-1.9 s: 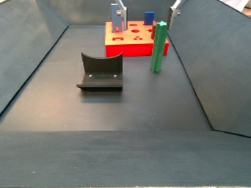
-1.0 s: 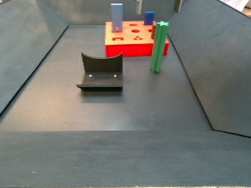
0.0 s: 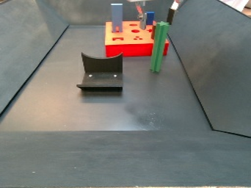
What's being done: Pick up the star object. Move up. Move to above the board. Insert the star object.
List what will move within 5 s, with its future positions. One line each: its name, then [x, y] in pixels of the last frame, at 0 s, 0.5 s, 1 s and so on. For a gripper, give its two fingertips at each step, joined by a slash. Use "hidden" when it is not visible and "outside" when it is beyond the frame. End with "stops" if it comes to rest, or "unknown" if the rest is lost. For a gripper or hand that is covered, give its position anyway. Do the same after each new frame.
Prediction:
green star peg: [159, 47] [159, 47] [161, 46] [162, 46] [163, 46] [165, 40] [171, 26] [182, 12] [177, 4] hidden hidden
gripper: [144, 28]/[168, 24] [150, 33]/[172, 28] [157, 34]/[170, 31] [158, 32]/[168, 30] [159, 33]/[169, 31] [161, 29]/[171, 26] [167, 13]/[177, 11] outside outside outside outside

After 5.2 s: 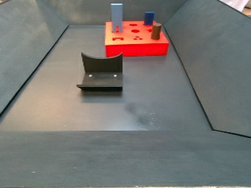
green star peg: hidden [145, 1] [146, 4] [147, 6] [150, 8] [151, 10] [152, 11] [152, 11] [153, 12] [152, 15] [152, 18]
gripper: outside outside outside outside outside outside outside outside outside outside [149, 5]/[157, 7]

